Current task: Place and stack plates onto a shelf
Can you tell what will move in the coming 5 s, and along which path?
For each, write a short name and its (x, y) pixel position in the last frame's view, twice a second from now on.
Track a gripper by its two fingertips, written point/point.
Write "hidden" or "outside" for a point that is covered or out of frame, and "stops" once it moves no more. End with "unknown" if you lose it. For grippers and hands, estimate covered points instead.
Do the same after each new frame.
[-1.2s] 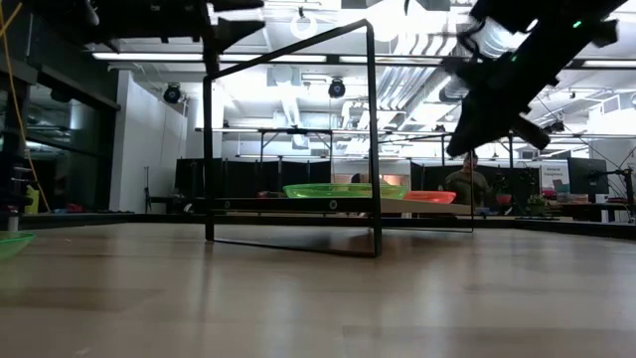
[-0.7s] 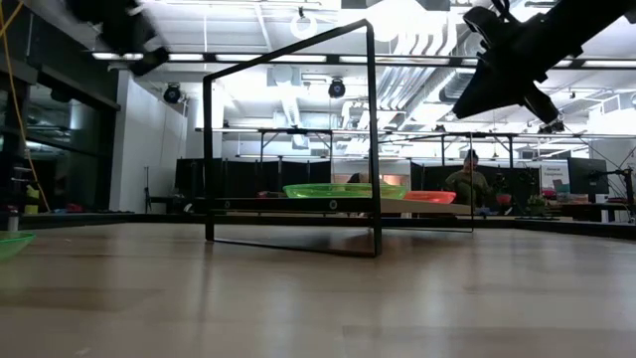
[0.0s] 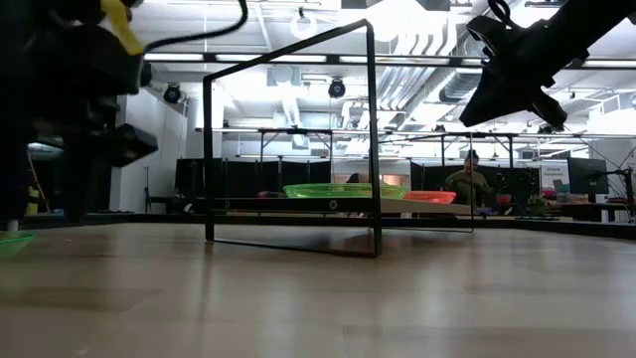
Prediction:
translucent green plate: (2, 245) (2, 246) (4, 205) (120, 173) (235, 140) (329, 119) (337, 145) (345, 170) (351, 190) stops
robot's left gripper: (74, 219)/(22, 213) (19, 265)/outside (0, 213)/outside outside (268, 7)/(268, 7) (314, 123)/(314, 123) (325, 157)/(325, 157) (324, 129)/(333, 119) (286, 12)/outside (220, 10)/(220, 2) (185, 21)/(185, 21)
robot's right gripper: (462, 121)/(465, 123) (467, 129)/(469, 131) (467, 129)/(469, 131) (469, 131)/(471, 133) (469, 131)/(471, 133) (467, 129)/(469, 131) (467, 129)/(469, 130) (466, 127)/(468, 129) (447, 89)/(448, 92) (433, 45)/(434, 49) (436, 27)/(437, 30)

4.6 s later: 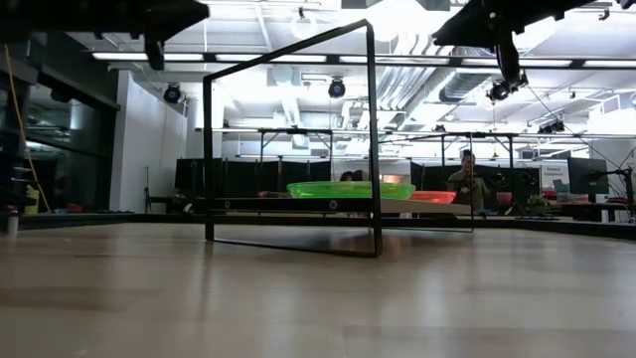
robot's left gripper: (210, 12)/(210, 10) (182, 27)/(182, 27) (176, 29)/(176, 29) (178, 39)/(178, 39) (178, 40)/(178, 40) (178, 43)/(178, 43) (178, 43)/(178, 43) (178, 44)/(178, 44) (160, 80)/(160, 80) stops
robot's right gripper: (433, 39)/(434, 42) (438, 23)/(438, 27) (454, 17)/(454, 20) (474, 20)/(473, 24) (483, 71)/(482, 75) (493, 94)/(492, 97) (496, 103)/(495, 105) stops

